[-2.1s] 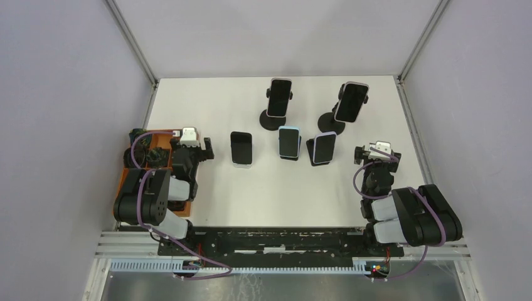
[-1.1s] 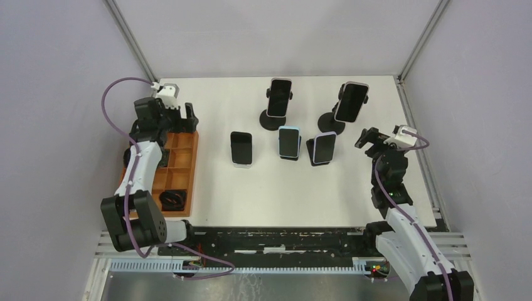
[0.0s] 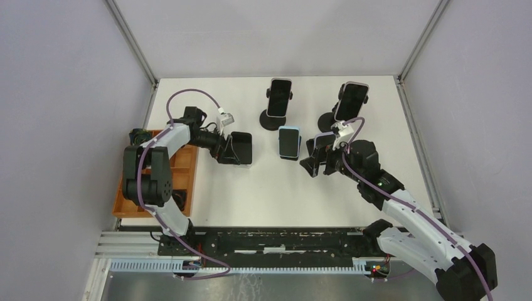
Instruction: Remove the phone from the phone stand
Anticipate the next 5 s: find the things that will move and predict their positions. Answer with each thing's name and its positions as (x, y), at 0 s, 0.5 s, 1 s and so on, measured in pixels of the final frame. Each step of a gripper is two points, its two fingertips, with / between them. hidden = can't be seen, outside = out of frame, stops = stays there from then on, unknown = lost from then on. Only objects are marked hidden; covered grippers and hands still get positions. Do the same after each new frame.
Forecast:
black phone: (241, 148) (242, 146) (242, 144) (242, 150) (241, 160) (240, 160) (244, 161) (254, 167) (244, 174) (232, 175) (227, 173)
silver folding phone stand: (242, 154) (243, 152) (244, 151) (243, 158) (240, 168) (240, 169) (244, 170) (253, 176) (244, 185) (233, 188) (227, 186)
robot's left gripper: (233, 154)/(240, 162) (234, 153)/(238, 161) (237, 154)/(238, 158) (238, 153)/(239, 154) (234, 170)/(234, 172) (234, 170)/(234, 172) (231, 162)/(232, 173) (221, 153)/(226, 174) (223, 154)/(227, 179) (226, 161)/(228, 186) (228, 166)/(228, 182)
robot's right gripper: (301, 161)/(319, 154) (292, 162)/(307, 152) (283, 168)/(296, 157) (277, 174)/(289, 164) (259, 175)/(268, 166) (241, 170)/(244, 165) (243, 170)/(244, 169) (258, 178)/(257, 177) (245, 183)/(243, 182) (236, 185)/(234, 183) (228, 183)/(227, 181)

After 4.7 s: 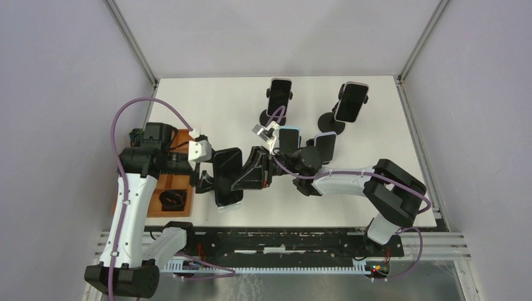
black phone: (228, 176) (225, 169) (228, 167) (232, 167) (240, 160) (264, 160) (269, 194) (248, 196) (241, 196) stops
robot's left gripper: (227, 163)/(228, 185) (228, 171)/(228, 176) (228, 171)/(228, 175) (230, 173)/(230, 177) (231, 173)/(231, 177) (230, 179)/(229, 183) (230, 174)/(229, 178) stops
robot's right gripper: (230, 186)/(229, 184) (227, 178)/(226, 176) (226, 173)/(228, 164) (227, 165)/(230, 158) (234, 157)/(235, 154) (267, 131)/(268, 130) (261, 189)/(262, 189) (238, 188)/(239, 189) (236, 189)/(238, 189) (235, 183)/(250, 183) (244, 173)/(260, 168)

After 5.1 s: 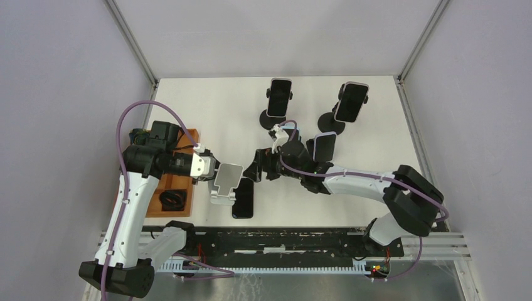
silver folding phone stand: (226, 184) (227, 182) (227, 181) (231, 180) (237, 176) (241, 172) (240, 170) (244, 153) (245, 145) (241, 145) (240, 146)
robot's left gripper: (232, 171)/(231, 175) (232, 168)/(232, 173) (232, 168)/(232, 172) (231, 160)/(229, 186) (230, 165)/(228, 186) (234, 170)/(233, 178) (235, 173)/(235, 173) (240, 153)/(240, 153) (242, 144)/(242, 144) (238, 140)/(238, 147) (225, 127)/(229, 141)
robot's right gripper: (244, 173)/(261, 168) (246, 189)/(245, 177) (229, 186)/(227, 179) (236, 184)/(236, 184) (248, 174)/(248, 174) (242, 174)/(242, 174) (240, 178)/(242, 165) (274, 170)/(285, 153) (284, 169)/(298, 153) (284, 169)/(299, 155) (285, 164)/(302, 152)

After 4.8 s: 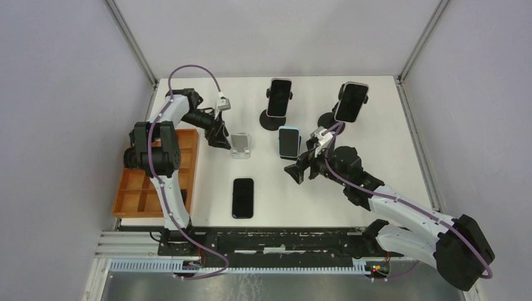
phone in light blue case: (288, 142) (288, 142) (287, 141) (286, 141) (287, 141) (286, 140) (283, 139) (283, 138) (286, 137) (285, 135) (282, 133)
phone in lavender case: (324, 148) (324, 148) (322, 147) (321, 146) hidden hidden (318, 144) (318, 144) (319, 143) (318, 140) (317, 137)
robot's left gripper: (229, 135)/(231, 148) (206, 107)/(216, 126) (197, 108)/(212, 120) (225, 135)/(234, 149) (231, 138)/(240, 153) (230, 140)/(239, 155) stops
robot's right gripper: (285, 167)/(301, 154) (285, 159)/(304, 150) (283, 155)/(303, 148) (279, 150)/(297, 143) (282, 154)/(301, 148) (280, 147)/(302, 144) (277, 142)/(300, 141) (279, 147)/(299, 146) (281, 145)/(302, 145) (279, 143)/(299, 142) (276, 141)/(293, 138)

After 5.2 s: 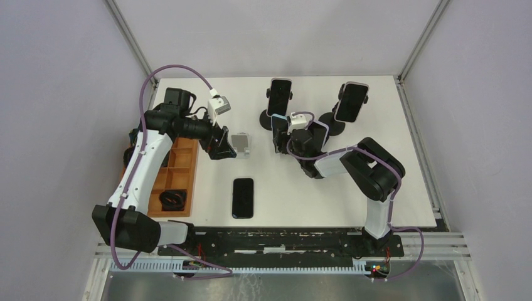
phone in light blue case: (280, 131) (279, 131) (275, 143) (265, 161) (253, 175) (240, 178) (228, 170) (230, 163) (236, 160) (247, 153) (274, 151)
black folding phone stand: (283, 139) (282, 140) (276, 153) (265, 171) (245, 186) (234, 190) (224, 185) (218, 178) (215, 177) (216, 176) (218, 183)
robot's left gripper: (227, 139)/(236, 155) (227, 139)/(236, 155) (226, 141)/(235, 157) (225, 151)/(230, 174) (227, 157)/(230, 184) (228, 153)/(229, 182) (228, 165)/(228, 174) (226, 162)/(226, 166) (225, 164)/(225, 168) (226, 164)/(226, 168) (226, 170)/(226, 174)
robot's right gripper: (275, 138)/(287, 136) (277, 136)/(280, 135) (266, 159)/(268, 158) (255, 176)/(256, 174) (244, 194)/(242, 190) (232, 196)/(230, 193) (218, 190)/(216, 187) (220, 177)/(219, 168) (224, 171)/(226, 160) (237, 161)/(238, 153) (260, 154)/(261, 148)

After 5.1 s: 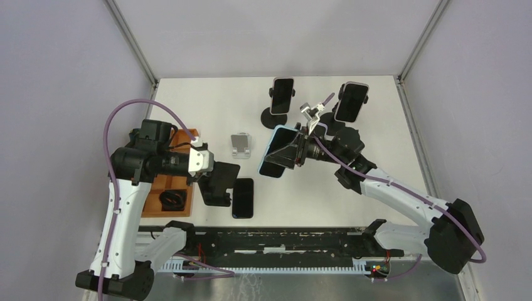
phone in light blue case: (278, 151) (286, 189) (281, 192) (272, 194) (271, 193) stops
black folding phone stand: (219, 184) (219, 183) (219, 183) (219, 183) (219, 183) (219, 183) (219, 183) (220, 183) (222, 183) (233, 187) (254, 170)
robot's left gripper: (226, 171)/(226, 175) (227, 170)/(226, 174) (226, 169)/(226, 173) (226, 170)/(226, 174) (226, 170)/(226, 174) (227, 169)/(227, 173) (227, 169)/(227, 173) (228, 166)/(228, 171) (228, 166)/(228, 171) (229, 155)/(228, 186) (223, 150)/(226, 181)
robot's right gripper: (264, 157)/(266, 151) (274, 195)/(279, 193) (268, 198)/(275, 196) (258, 197)/(269, 196) (262, 191)/(279, 188) (262, 199)/(279, 195) (260, 191)/(277, 183) (241, 180)/(242, 168) (229, 183)/(227, 178) (236, 183)/(236, 183) (263, 163)/(263, 163)

